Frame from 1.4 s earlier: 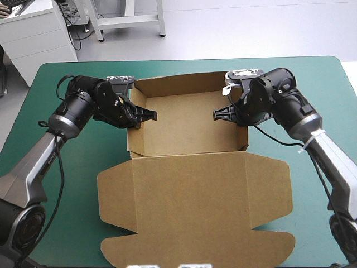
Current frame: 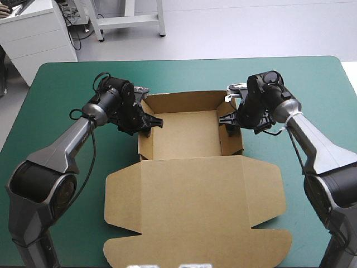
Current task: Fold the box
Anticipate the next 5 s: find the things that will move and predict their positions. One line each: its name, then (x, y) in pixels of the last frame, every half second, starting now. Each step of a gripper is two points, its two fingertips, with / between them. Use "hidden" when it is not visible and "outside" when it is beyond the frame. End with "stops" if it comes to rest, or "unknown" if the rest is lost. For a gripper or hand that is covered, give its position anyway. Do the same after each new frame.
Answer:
brown cardboard box: (196, 184) (195, 180) (195, 180) (195, 180) (195, 180) (195, 180) (197, 181) (237, 162) (286, 137) (301, 137) (307, 143)
left gripper: (148, 136)/(143, 134) (146, 100)/(134, 99) (119, 115)/(107, 106) (85, 188)/(78, 159) (82, 238)/(76, 201) (81, 250)/(75, 210) stops
right gripper: (230, 133)/(234, 132) (233, 117)/(249, 114) (239, 121)/(260, 118) (234, 128)/(255, 123) (225, 127)/(247, 124) (223, 133)/(245, 130) (231, 135)/(238, 134) (280, 122)/(284, 122) (340, 105)/(344, 106) (352, 103)/(355, 105) (353, 104)/(356, 107)

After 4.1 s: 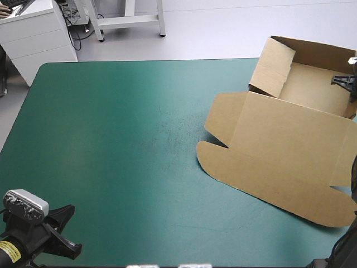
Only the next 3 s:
brown cardboard box: (296, 133) (302, 138) (309, 144) (315, 150) stops
left gripper: (81, 247)/(75, 207) (81, 248)/(74, 208) (80, 248)/(73, 208) (79, 249)/(72, 209) (77, 255)/(71, 209) (76, 267)/(71, 216) (80, 267)/(80, 221)
right gripper: (351, 102)/(355, 103) (352, 103)/(356, 105) (353, 105)/(356, 108) (354, 107)/(356, 111) (285, 202)/(301, 174) (286, 238)/(303, 199) (288, 249)/(305, 205)

